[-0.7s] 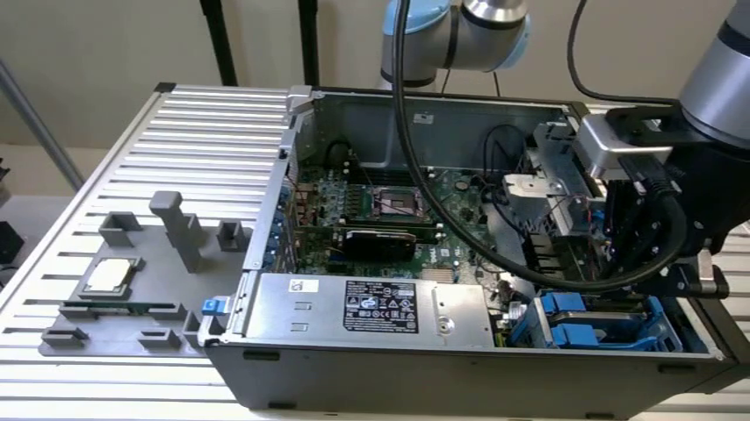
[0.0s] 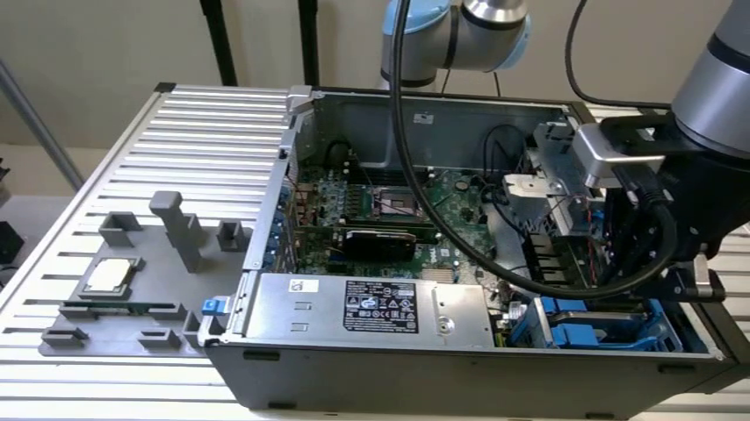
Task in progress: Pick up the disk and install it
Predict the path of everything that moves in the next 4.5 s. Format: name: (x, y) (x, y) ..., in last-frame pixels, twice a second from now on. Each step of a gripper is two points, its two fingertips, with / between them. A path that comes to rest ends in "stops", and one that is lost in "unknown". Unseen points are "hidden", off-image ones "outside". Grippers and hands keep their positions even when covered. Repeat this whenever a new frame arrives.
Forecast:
gripper: (614, 295)/(614, 295) (613, 297)/(613, 297) (610, 298)/(610, 298) (609, 299)/(609, 299) (609, 297)/(609, 297) (607, 297)/(607, 297) (607, 297)/(607, 297) (595, 255)/(632, 332) (595, 252)/(632, 330) (583, 250)/(619, 328)

